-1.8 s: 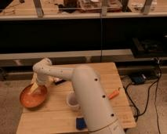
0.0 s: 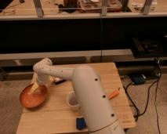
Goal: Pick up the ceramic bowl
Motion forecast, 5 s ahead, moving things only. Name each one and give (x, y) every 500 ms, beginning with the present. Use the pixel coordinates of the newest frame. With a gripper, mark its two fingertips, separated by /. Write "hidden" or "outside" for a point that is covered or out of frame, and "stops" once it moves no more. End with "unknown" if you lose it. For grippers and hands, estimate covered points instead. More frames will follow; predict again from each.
robot's right gripper: (50, 84)/(32, 93) (50, 84)/(32, 93) (50, 84)/(32, 93) (50, 84)/(32, 93) (48, 85)/(34, 93) (46, 86)/(38, 90) (43, 88)/(40, 90) (43, 88)/(40, 90) (43, 88)/(40, 90) (43, 88)/(40, 89) (44, 86)/(41, 88)

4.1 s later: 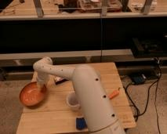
orange ceramic bowl: (33, 94) (34, 93) (34, 92) (35, 92) (35, 91) (36, 90) (37, 88) (37, 88) (37, 87) (38, 87) (38, 86)
robot's right gripper: (43, 88)/(40, 89) (44, 87)/(41, 89) (44, 86)/(41, 88) (45, 84)/(42, 86) (45, 83)/(42, 85) (45, 81)/(42, 83) (45, 79)/(42, 81) (46, 78)/(42, 80) (46, 78)/(43, 80) (46, 77)/(43, 79) (47, 77)/(44, 79)

